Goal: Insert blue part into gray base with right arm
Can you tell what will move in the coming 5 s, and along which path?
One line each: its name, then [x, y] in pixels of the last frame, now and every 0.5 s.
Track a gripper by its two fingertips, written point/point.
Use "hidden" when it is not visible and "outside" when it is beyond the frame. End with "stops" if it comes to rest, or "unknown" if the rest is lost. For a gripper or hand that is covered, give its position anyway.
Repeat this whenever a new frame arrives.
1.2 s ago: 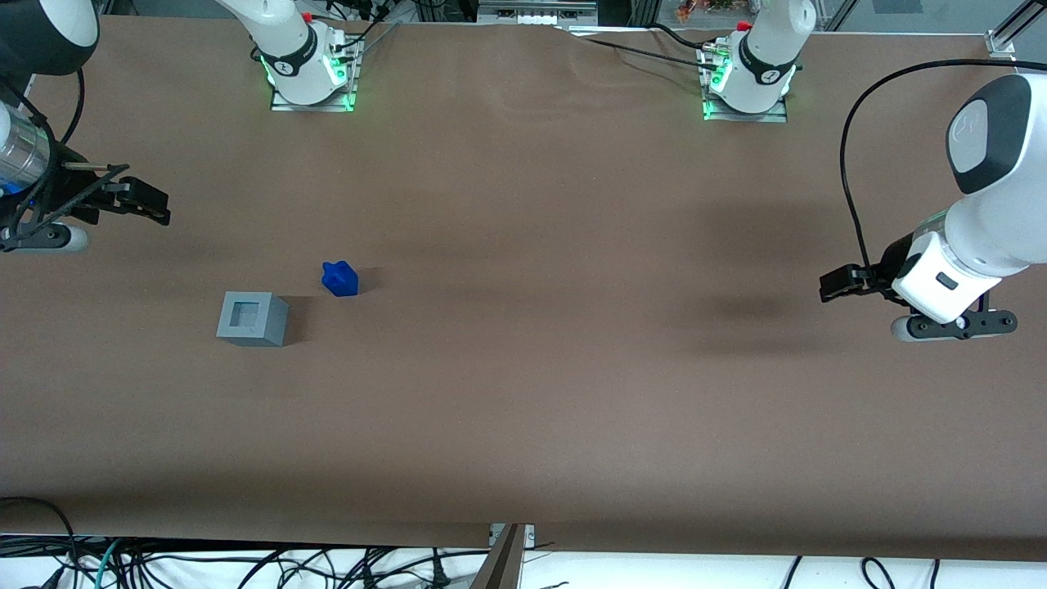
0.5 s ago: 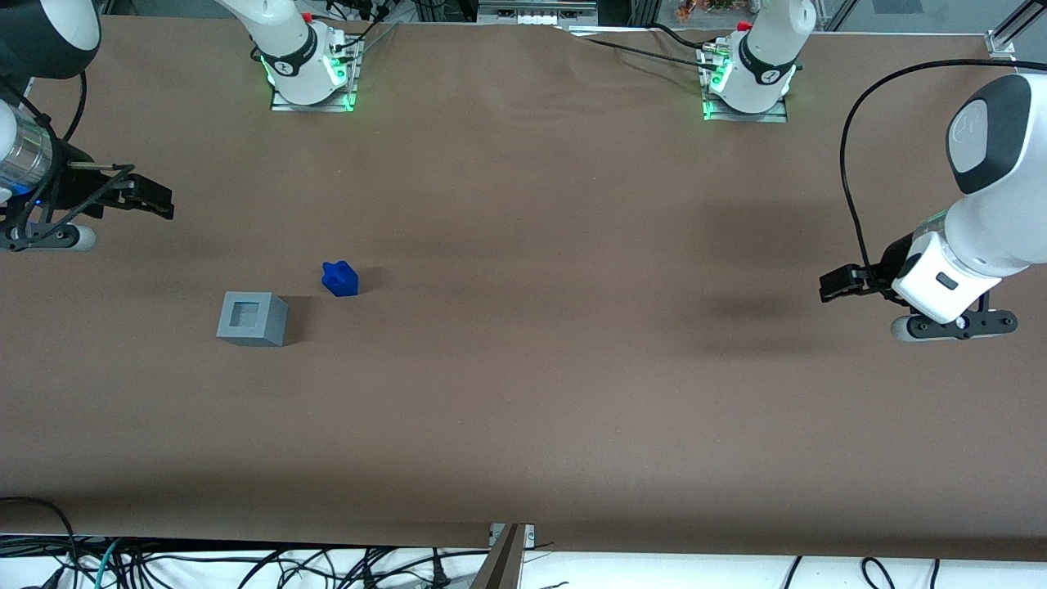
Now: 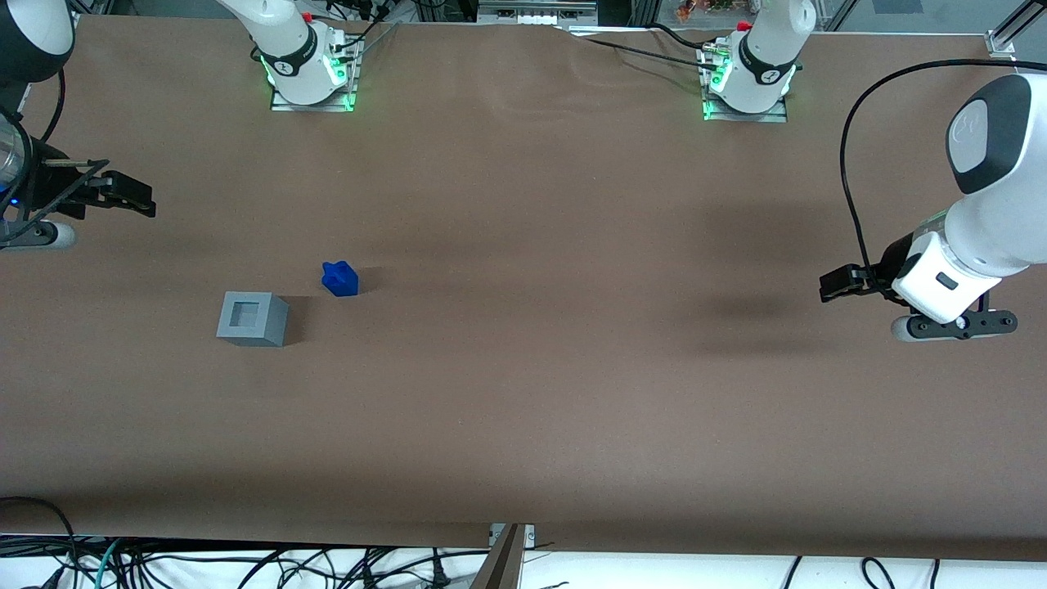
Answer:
blue part: [340, 278] [340, 278] [340, 278] [340, 278] [340, 278] [340, 278] [340, 278] [340, 278] [326, 280] [262, 291] [224, 301]
gripper: [88, 214]/[151, 211] [93, 215]/[156, 212] [94, 216]/[157, 212] [101, 216]/[163, 213] [150, 242]/[208, 239] [278, 288]/[325, 288] [306, 282]/[349, 281] [315, 279]/[354, 279] [324, 282]/[347, 281] [221, 290]/[248, 291] [209, 301]/[235, 301]

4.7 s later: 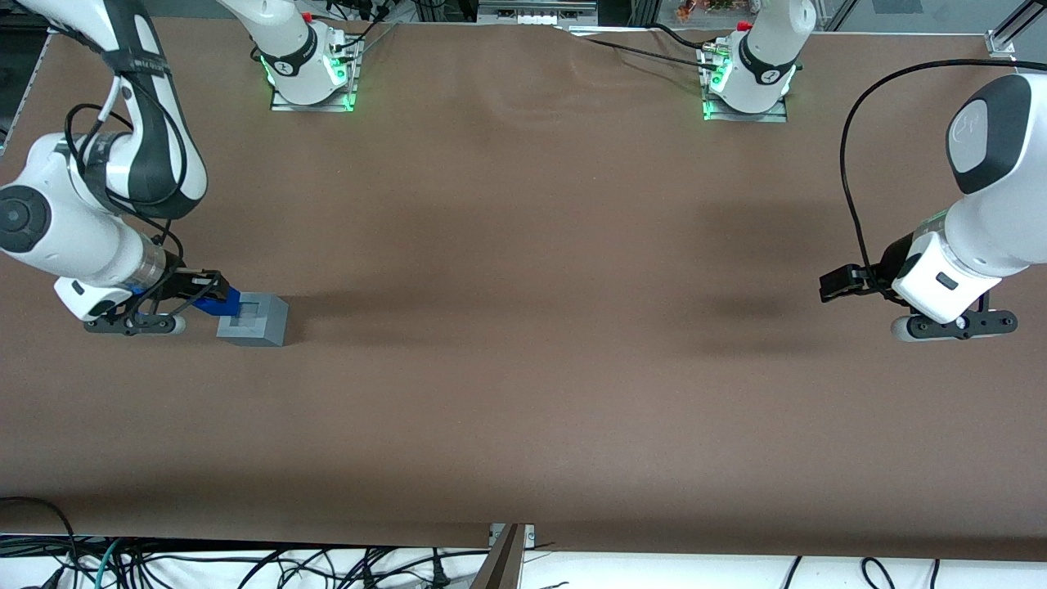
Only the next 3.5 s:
blue part: [218, 299] [229, 303] [232, 305] stops
gripper: [197, 297]/[224, 298] [210, 301]/[236, 301] [211, 305]/[237, 305] [216, 309]/[241, 309] [216, 311]/[241, 311] [220, 313]/[245, 313] [204, 306]/[250, 307] [143, 267]/[197, 268]

